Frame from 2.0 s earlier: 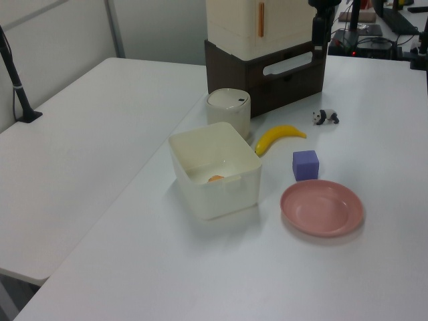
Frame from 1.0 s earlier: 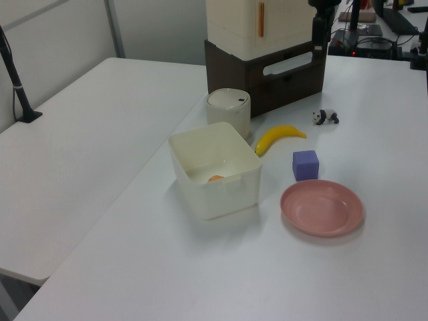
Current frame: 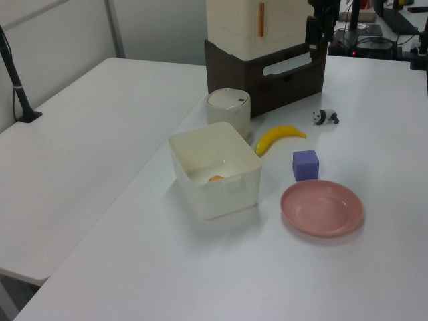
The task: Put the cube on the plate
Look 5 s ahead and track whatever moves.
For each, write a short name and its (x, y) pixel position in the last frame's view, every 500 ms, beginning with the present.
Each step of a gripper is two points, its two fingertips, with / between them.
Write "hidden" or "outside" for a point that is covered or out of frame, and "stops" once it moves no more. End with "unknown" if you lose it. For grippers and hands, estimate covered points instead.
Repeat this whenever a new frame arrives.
gripper: (328, 42)/(315, 57) (327, 42)/(313, 56) (326, 42)/(313, 57) (325, 42)/(316, 58) (332, 47)/(329, 63) (331, 49)/(330, 65) (325, 71)/(325, 88) (314, 104)/(313, 126) (310, 134)/(311, 158) (308, 147)/(311, 172) (309, 154)/(311, 170)

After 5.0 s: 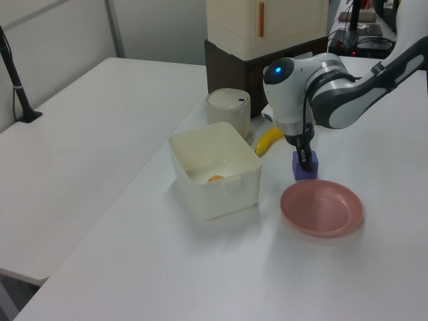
purple cube: (305, 165) (304, 167) (310, 165) (315, 182) (326, 201) stops
gripper: (309, 154)/(311, 170) (307, 156)/(309, 170) (312, 153)/(316, 168) (318, 170)/(321, 186) (320, 163)/(325, 193) (318, 157)/(321, 187) (315, 109)/(309, 134) (329, 51)/(314, 67) (339, 31)/(326, 44) (337, 30)/(328, 42) (336, 30)/(329, 42)

